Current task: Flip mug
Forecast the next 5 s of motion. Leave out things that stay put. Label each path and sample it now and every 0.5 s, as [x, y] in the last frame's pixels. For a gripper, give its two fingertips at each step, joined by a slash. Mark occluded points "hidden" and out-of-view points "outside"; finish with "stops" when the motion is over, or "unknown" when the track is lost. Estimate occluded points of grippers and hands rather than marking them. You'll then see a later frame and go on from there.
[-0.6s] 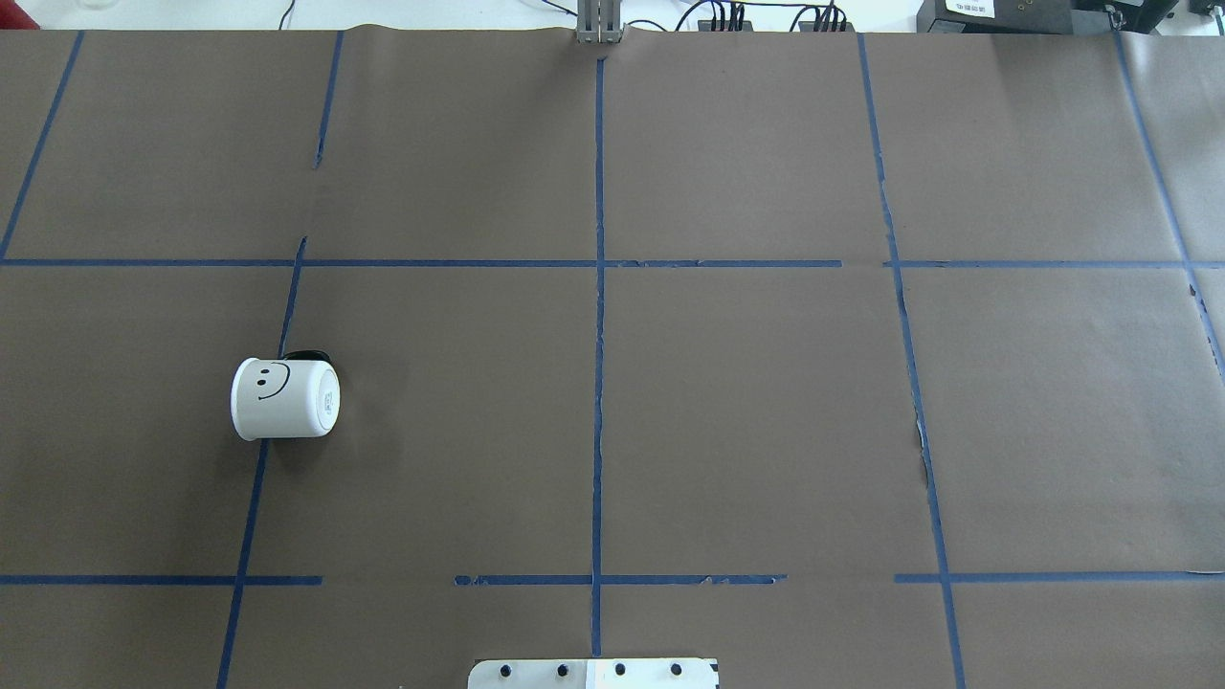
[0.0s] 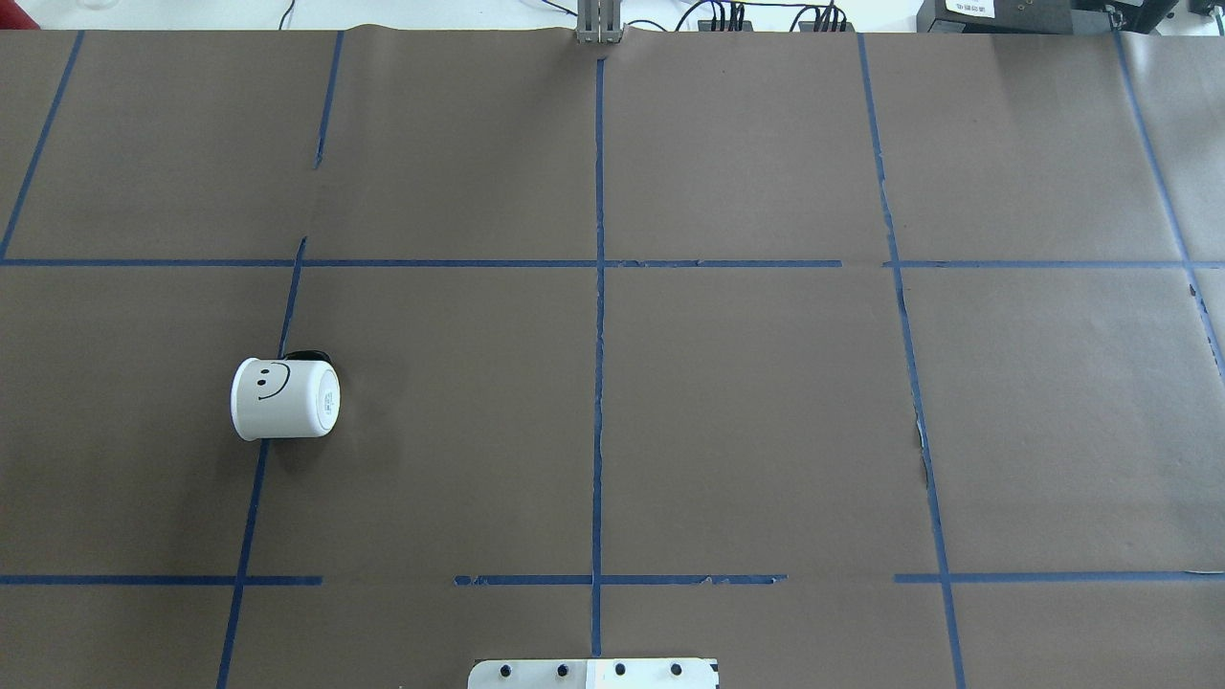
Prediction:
white smiley mug with black handle: [285, 396] [285, 396] [285, 396] [285, 396] [285, 396] [285, 396] [285, 396] [312, 386] [387, 348] [470, 304] [523, 284]
robot's left gripper: outside outside outside [56, 329]/[113, 326] [176, 363]/[214, 352] [234, 369]/[267, 356] [260, 380]/[292, 367] [316, 370]/[333, 360] [406, 314]/[408, 311] [481, 275]/[483, 272] [565, 237]/[569, 234]

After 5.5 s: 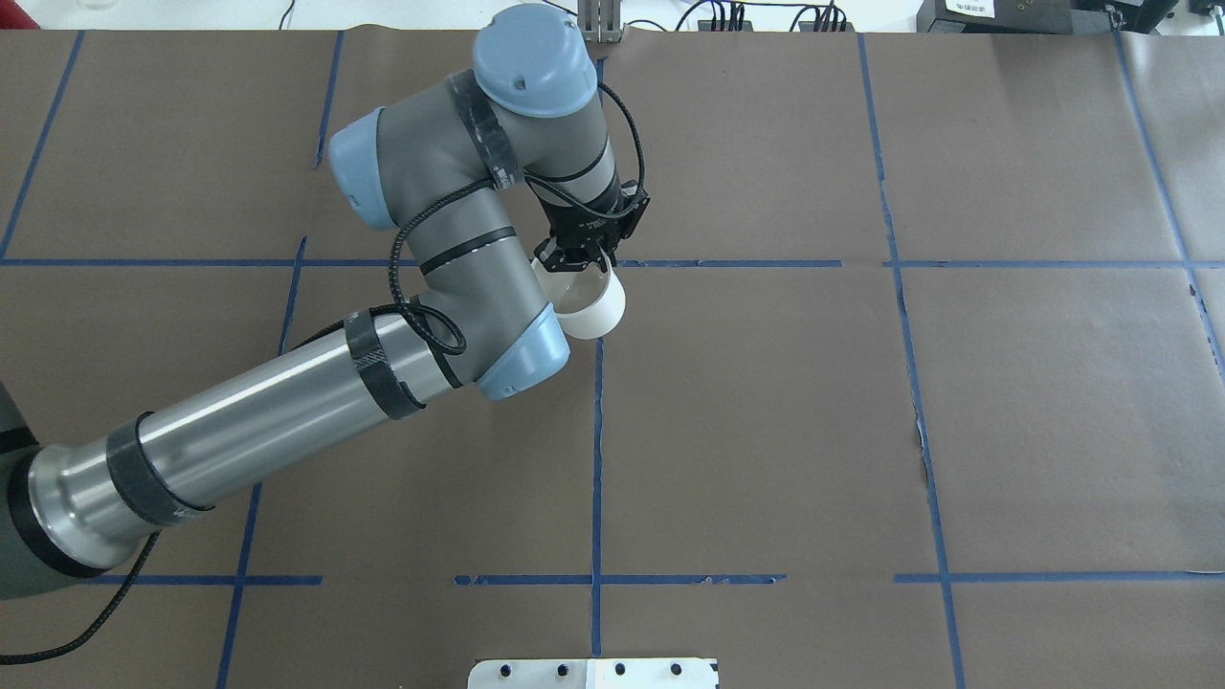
white smiley mug with black handle: [582, 297] [589, 351] [596, 366] stops
robot's left gripper: [602, 263]/[606, 260] [612, 325]/[616, 323] [615, 345]/[623, 340] [601, 354]/[647, 326] [466, 321]/[547, 289] [134, 216]/[220, 227] outside outside outside outside outside

